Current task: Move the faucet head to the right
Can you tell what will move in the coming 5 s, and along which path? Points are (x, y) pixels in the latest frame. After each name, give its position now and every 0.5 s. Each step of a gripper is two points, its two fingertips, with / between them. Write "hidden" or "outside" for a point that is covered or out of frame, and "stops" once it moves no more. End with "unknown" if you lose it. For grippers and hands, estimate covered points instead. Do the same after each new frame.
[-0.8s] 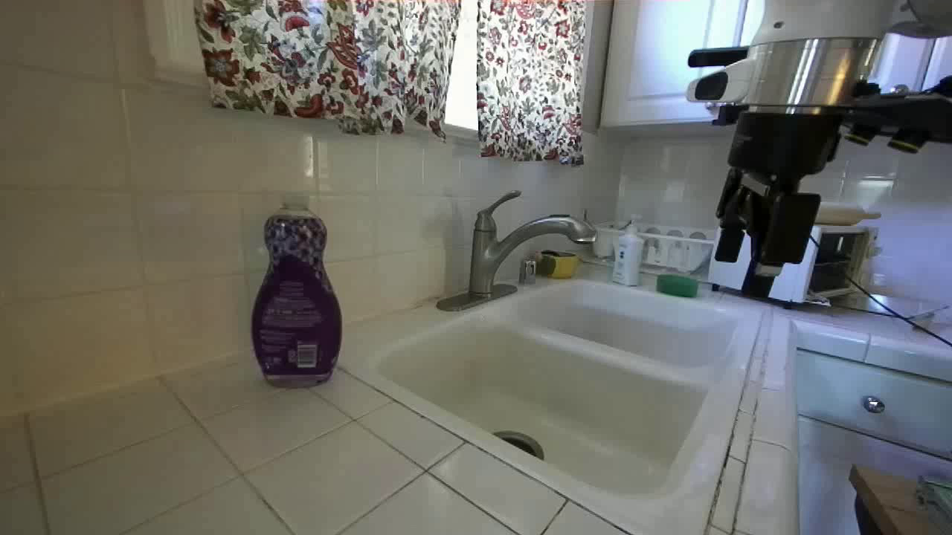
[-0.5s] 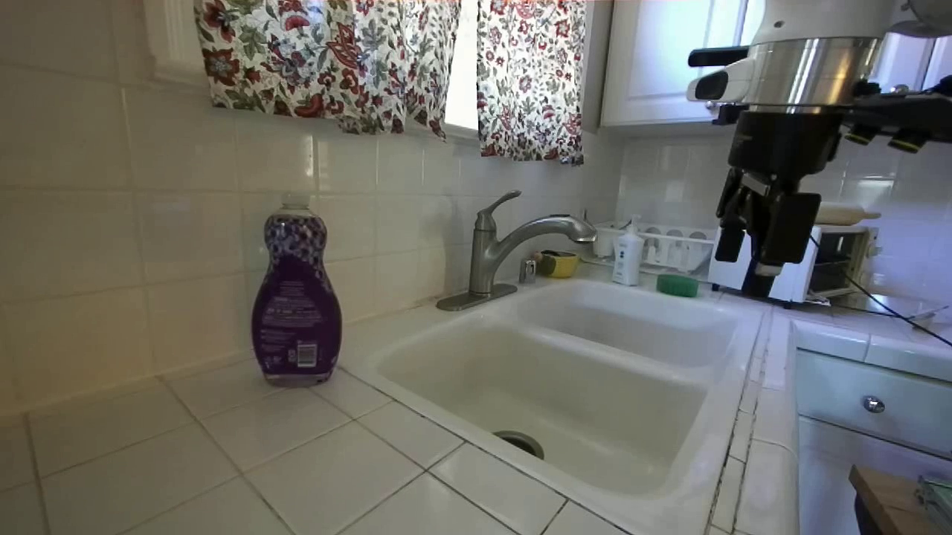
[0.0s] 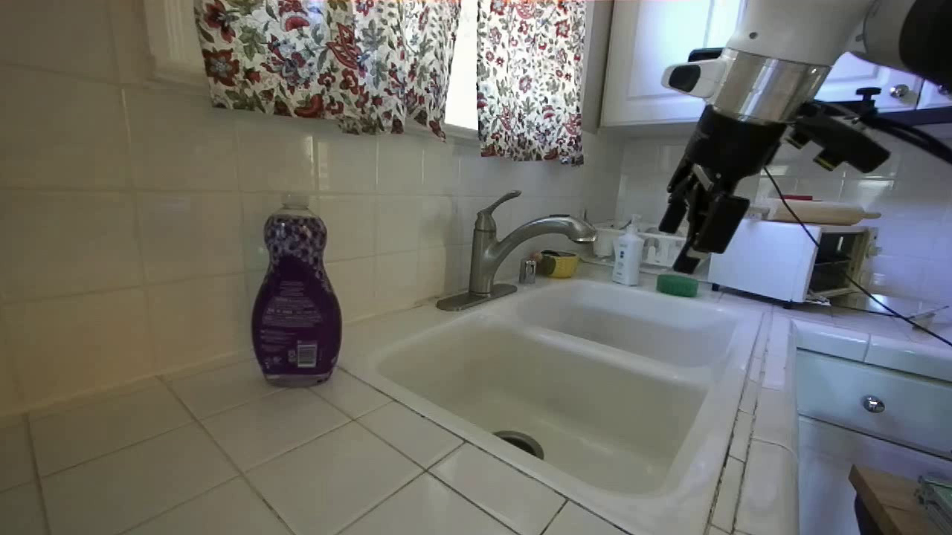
gripper: (666, 232)/(680, 269) (592, 213)/(595, 239) (554, 209)/(554, 212) (555, 221)/(555, 221) (567, 228)/(567, 229) (570, 228)/(570, 228) (582, 223)/(582, 223) (593, 220)/(593, 220) (594, 222)/(594, 222) (619, 202)/(617, 208) (663, 162)/(658, 165)

